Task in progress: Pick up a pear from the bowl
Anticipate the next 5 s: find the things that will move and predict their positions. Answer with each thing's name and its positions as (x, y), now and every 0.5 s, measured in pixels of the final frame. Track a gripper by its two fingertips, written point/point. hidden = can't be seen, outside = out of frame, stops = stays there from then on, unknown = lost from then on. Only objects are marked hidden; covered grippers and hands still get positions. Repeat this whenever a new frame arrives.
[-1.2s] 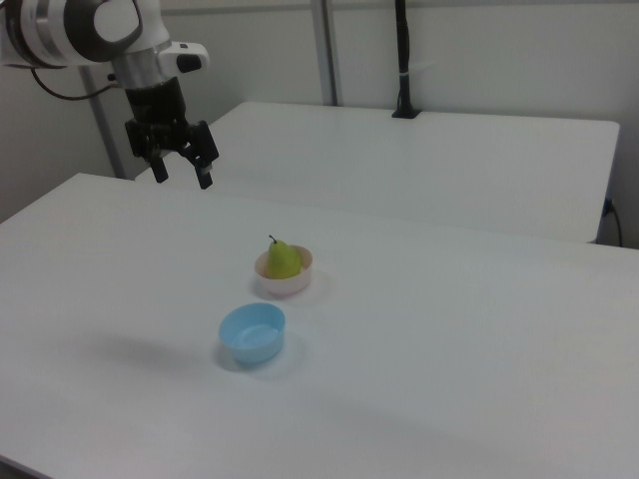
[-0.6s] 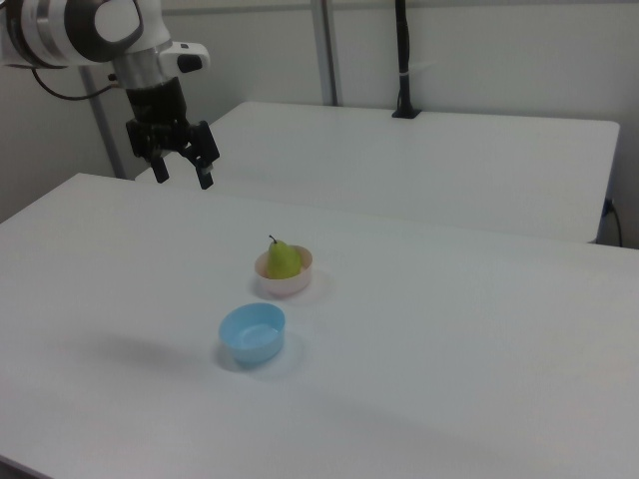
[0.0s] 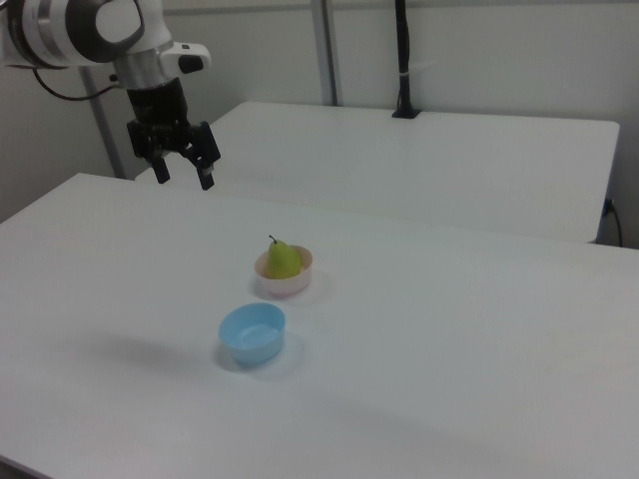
green pear: (284, 261) (284, 261) (284, 261) (284, 261) (284, 261) (284, 261) (284, 261) (285, 261) (293, 254) (302, 246) (316, 243)
gripper: (208, 187)/(168, 182) (240, 192)/(200, 186) (279, 214)/(240, 209) (289, 238)/(251, 233) (295, 252)/(261, 248) (295, 264)/(266, 260) (294, 263)/(270, 260) (293, 262)/(272, 259) (291, 253)/(269, 250) (283, 231)/(261, 229) (325, 243)/(302, 240)

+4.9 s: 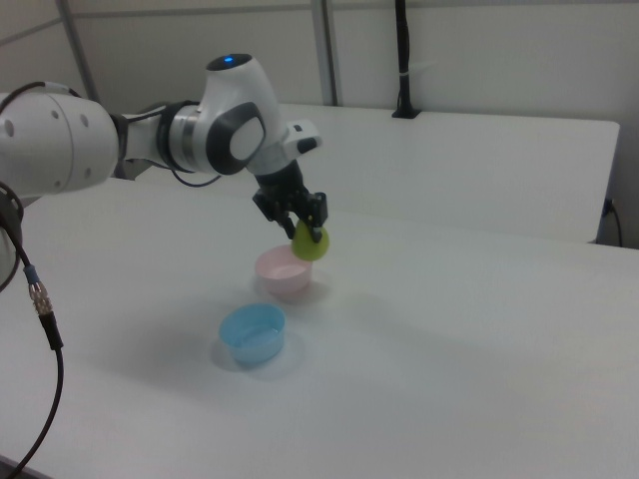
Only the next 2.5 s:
green pear: (310, 239) (347, 260) (356, 275) (360, 282) stops
gripper: (319, 240)/(296, 237) (355, 261)/(332, 258) (368, 277)/(345, 275) (377, 271)/(337, 267) (351, 230)/(310, 228) (282, 206)/(241, 203)

